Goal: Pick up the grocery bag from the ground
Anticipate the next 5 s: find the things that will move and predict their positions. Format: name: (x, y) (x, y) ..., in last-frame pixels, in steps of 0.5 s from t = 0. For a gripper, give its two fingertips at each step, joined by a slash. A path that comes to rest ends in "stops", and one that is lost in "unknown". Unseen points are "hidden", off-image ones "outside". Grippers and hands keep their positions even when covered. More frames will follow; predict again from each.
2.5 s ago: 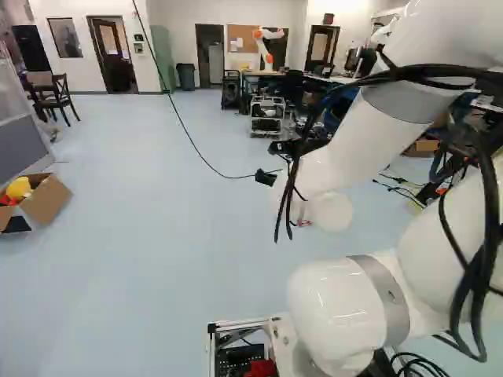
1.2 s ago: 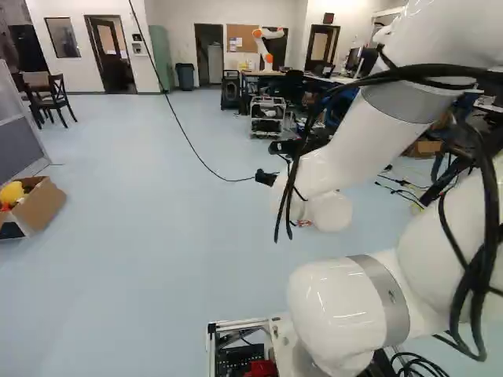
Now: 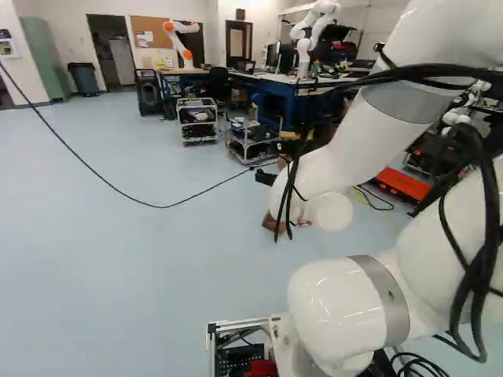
brown paper grocery bag: (280, 209) (256, 214) (240, 223) (240, 236) (241, 252) stops
robot's right gripper: (258, 169)/(292, 168) (258, 169)/(292, 168) (258, 169)/(292, 168) (258, 169)/(292, 168) (258, 169)/(292, 168) (256, 165)/(288, 164) (253, 166)/(283, 165) (250, 172)/(278, 171) (244, 181)/(270, 179) (237, 191)/(262, 189) (231, 201)/(255, 198)

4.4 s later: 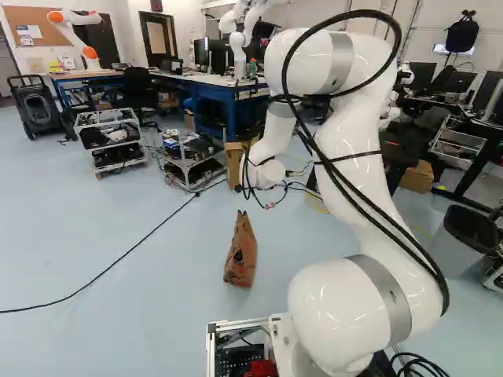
robot's right gripper: (238, 189)/(263, 187) (232, 199)/(256, 196) (228, 211)/(251, 206) (228, 224)/(251, 219) (228, 231)/(252, 226) (228, 236)/(252, 230) (229, 240)/(251, 234) (229, 243)/(251, 238) (229, 247)/(250, 242) (234, 250)/(245, 247) (239, 247)/(240, 247)

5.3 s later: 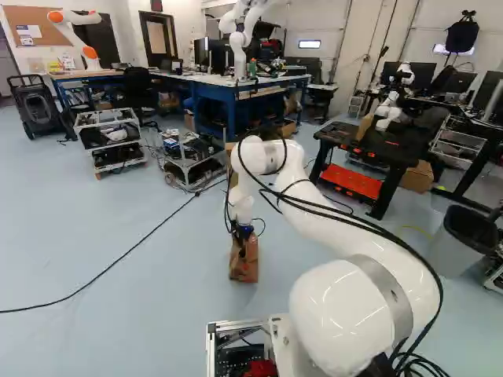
brown paper grocery bag: (244, 251) (243, 248) (243, 245) (244, 242) (244, 240) (244, 239) (245, 239) (246, 239) (247, 240) (247, 238) (249, 231)
robot's right gripper: (239, 245)/(240, 244) (239, 241)/(240, 240) (239, 236)/(240, 236) (239, 232)/(240, 232) (240, 229)/(241, 229) (240, 228)/(241, 228) (241, 228)/(242, 227) (242, 227)/(243, 227) (242, 226)/(244, 226) (243, 226)/(244, 226) (244, 222)/(245, 221)

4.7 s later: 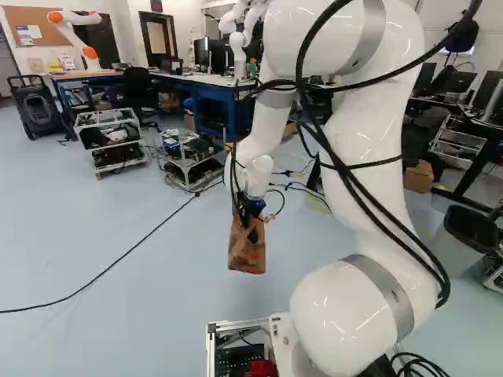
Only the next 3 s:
brown paper grocery bag: (248, 238) (249, 227) (252, 215) (258, 194) (265, 177) (270, 169) (273, 166)
robot's right gripper: (243, 225)/(245, 225) (245, 219)/(246, 219) (248, 208)/(250, 208) (255, 192)/(257, 192) (264, 179)/(265, 179) (270, 171)/(271, 171) (273, 168)/(274, 167)

